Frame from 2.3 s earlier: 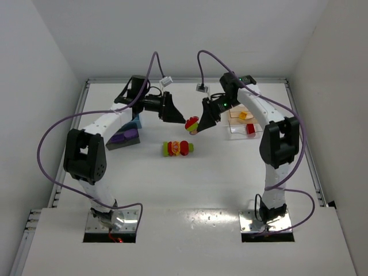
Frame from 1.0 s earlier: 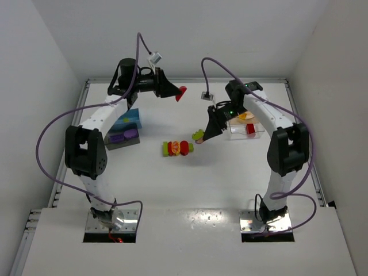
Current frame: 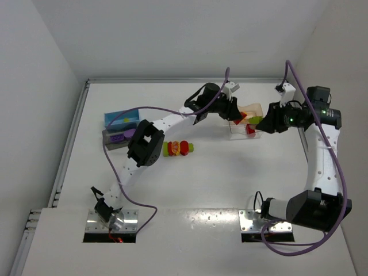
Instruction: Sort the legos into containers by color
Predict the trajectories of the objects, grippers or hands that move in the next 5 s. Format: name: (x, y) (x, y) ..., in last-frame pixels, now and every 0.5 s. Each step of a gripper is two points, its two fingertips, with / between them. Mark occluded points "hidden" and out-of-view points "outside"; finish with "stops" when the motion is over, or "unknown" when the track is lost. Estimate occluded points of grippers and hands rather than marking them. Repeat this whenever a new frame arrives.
red curved lego brick: (240, 118) (241, 125) (240, 129) stops
lime green lego brick: (255, 120) (254, 120) (241, 118) (214, 113) (202, 116) (201, 115) (200, 115) (197, 107) (191, 93) hidden hidden
purple lego with orange print: (254, 126) (252, 126) (240, 123) (214, 118) (203, 122) (202, 121) (201, 121) (201, 123) (202, 127) (199, 126) (196, 123)
robot's left gripper: (239, 116)/(243, 118) (239, 119)/(247, 124) (219, 90)/(226, 95) (196, 104)/(200, 108) (197, 101)/(199, 108) (202, 107)/(203, 115) (204, 110)/(204, 116) (204, 112)/(204, 115) (172, 67)/(176, 69) (127, 104)/(133, 104) (119, 112)/(125, 111)
robot's right gripper: (257, 127)/(262, 125) (260, 127)/(265, 126) (244, 122)/(248, 121) (217, 117)/(218, 115) (207, 121)/(208, 118) (207, 120)/(207, 117) (205, 120)/(205, 118) (205, 120)/(206, 117) (206, 132)/(206, 129) (203, 123)/(204, 120) (199, 123)/(200, 120)

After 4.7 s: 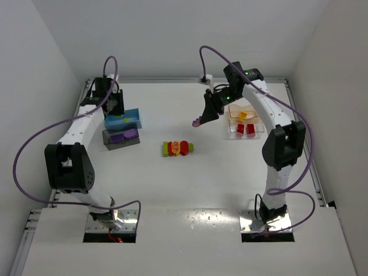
purple lego with orange print: (197, 122) (196, 123) (165, 128) (139, 130) (129, 126) (124, 130) (116, 137) hidden hidden hidden hidden
robot's left gripper: (117, 111)/(124, 111) (117, 113)/(129, 112) (113, 105)/(130, 102) (84, 108)/(101, 99) (88, 111)/(105, 103) (92, 110)/(108, 102) (117, 106)/(133, 106) (173, 135)/(181, 149) (170, 141)/(177, 155) (174, 137)/(179, 153) (175, 140)/(179, 156)
robot's right gripper: (201, 122)/(202, 119) (200, 123)/(201, 120) (186, 118)/(187, 115) (140, 136)/(142, 133) (131, 124)/(134, 120) (125, 127)/(132, 117) (160, 111)/(169, 103) (223, 122)/(235, 115) (234, 124)/(246, 118) stops

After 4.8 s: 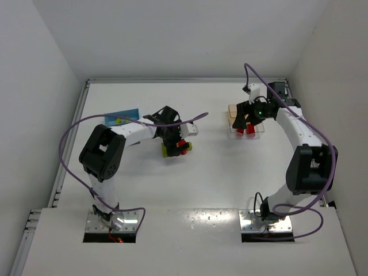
small lime green lego brick: (189, 147) (189, 145) (194, 137) (203, 125) (203, 123) (206, 119) (203, 113) (202, 109) (207, 111) (207, 113) (200, 112)
red oval lego brick: (183, 147) (183, 146) (188, 139) (196, 127) (196, 126) (200, 122) (197, 116) (196, 112) (201, 114) (201, 115) (193, 116)
orange patterned round lego: (175, 148) (175, 147) (181, 140) (189, 130) (189, 129) (182, 131) (172, 131) (166, 130) (172, 127) (182, 129) (182, 129)
red flat lego brick: (170, 149) (170, 147) (175, 142) (184, 133) (184, 132) (177, 134) (168, 134) (163, 133) (169, 131) (179, 133) (179, 133)
long lime green lego brick: (164, 150) (164, 148) (170, 143) (178, 136) (179, 135) (171, 137) (164, 138) (160, 137) (167, 135) (177, 137) (177, 137)
robot's left gripper: (175, 140)/(179, 155) (176, 143)/(178, 153) (179, 135)/(184, 145) (189, 127)/(194, 138) (189, 124)/(194, 136) (181, 126)/(188, 137) (156, 116)/(166, 125) (162, 133)/(173, 137) (167, 124)/(178, 126) (174, 122)/(190, 123) (169, 111)/(174, 108)
robot's right gripper: (233, 126)/(246, 121) (233, 126)/(245, 121) (221, 123)/(229, 121) (209, 117)/(212, 122) (201, 122)/(202, 125) (204, 121)/(205, 123) (205, 104)/(205, 105) (202, 111)/(203, 112) (206, 115)/(208, 114) (206, 115)/(208, 115) (199, 113)/(200, 113)

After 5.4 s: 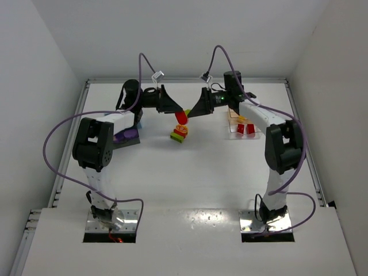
small lime green lego brick: (187, 113) (199, 106) (223, 97) (257, 104) (272, 111) (254, 105) (217, 96) (152, 102) (137, 104) (127, 116) (122, 119)
red oval lego brick: (181, 117) (184, 115) (188, 120) (223, 114) (234, 123) (233, 125) (231, 129) hidden hidden (231, 129) (231, 129)
robot's left gripper: (183, 111)/(183, 110) (183, 113)/(183, 112) (187, 121)/(187, 121) (230, 112)/(232, 114) (231, 123)/(235, 125) (230, 119)/(239, 124) (155, 60)/(172, 60) (89, 95)/(109, 89) (92, 109)/(110, 102) stops
robot's right gripper: (188, 115)/(189, 115) (189, 111)/(189, 112) (220, 99)/(220, 100) (257, 107)/(259, 108) (269, 112)/(273, 113) (267, 113)/(270, 114) (219, 95)/(223, 95) (153, 105)/(156, 104) (137, 106)/(140, 103) (126, 120)/(129, 118) (125, 115)/(132, 110)

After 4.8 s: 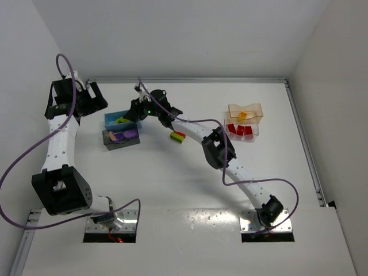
orange patterned round lego: (182, 129) (182, 129) (182, 129) (182, 129) (183, 129) (184, 129) (187, 134) (198, 132) (205, 129) (207, 127) (218, 113)
red flat lego brick: (179, 133) (179, 133) (179, 133) hidden hidden hidden (186, 138) (195, 135) (200, 133) (201, 130) (202, 130)
long lime green lego brick: (177, 137) (177, 137) (177, 137) (177, 137) (177, 138) (177, 138) (180, 139) (190, 138) (197, 137) (198, 133) (199, 132)
robot's left gripper: (88, 110)/(106, 103) (117, 113)/(134, 112) (162, 131)/(179, 135) (169, 127)/(186, 132) (172, 134)/(187, 141) (174, 135)/(187, 140) (176, 135)/(187, 140) (187, 130)/(195, 138) (193, 133)/(200, 143) (195, 127)/(203, 137) (198, 124)/(205, 134)
robot's right gripper: (124, 116)/(129, 112) (140, 101)/(151, 96) (232, 78)/(248, 76) (243, 93)/(259, 92) (244, 94)/(259, 93) (243, 96)/(258, 95) (240, 98)/(254, 97) (222, 112)/(228, 116) (210, 118)/(213, 123) (206, 122)/(208, 125) (209, 119)/(210, 121)

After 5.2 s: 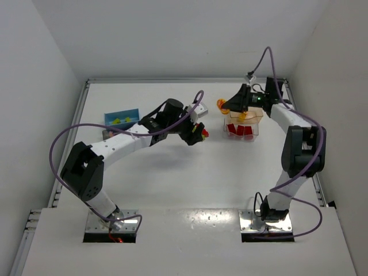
orange patterned round lego: (223, 106) (235, 105) (245, 110) (252, 113) (250, 114) (250, 114) (250, 114) (250, 114) (250, 114) hidden (250, 114)
red flat lego brick: (202, 131) (201, 132) (201, 132) (201, 132) (200, 132) (199, 129) (198, 126) (199, 121) (208, 118) (238, 118) (249, 129)
long lime green lego brick: (199, 133) (198, 135) (198, 135) (198, 135) (198, 134) (196, 132) (195, 129) (194, 126) (193, 128) stops
robot's left gripper: (196, 129)/(203, 139) (194, 130)/(202, 141) (194, 130)/(201, 141) (194, 131)/(201, 141) (193, 130)/(201, 140) (192, 127)/(200, 137) (191, 125)/(199, 135) (190, 121)/(199, 131) (188, 125)/(197, 136) stops
robot's right gripper: (221, 106)/(222, 108) (238, 100)/(242, 101) (251, 105)/(256, 105) (235, 103)/(246, 103) (206, 118)/(209, 120) (198, 123)/(199, 125) (197, 124)/(199, 126) (197, 126)/(198, 127) (212, 116)/(212, 117) (237, 126)/(241, 126) (251, 132)/(256, 131)

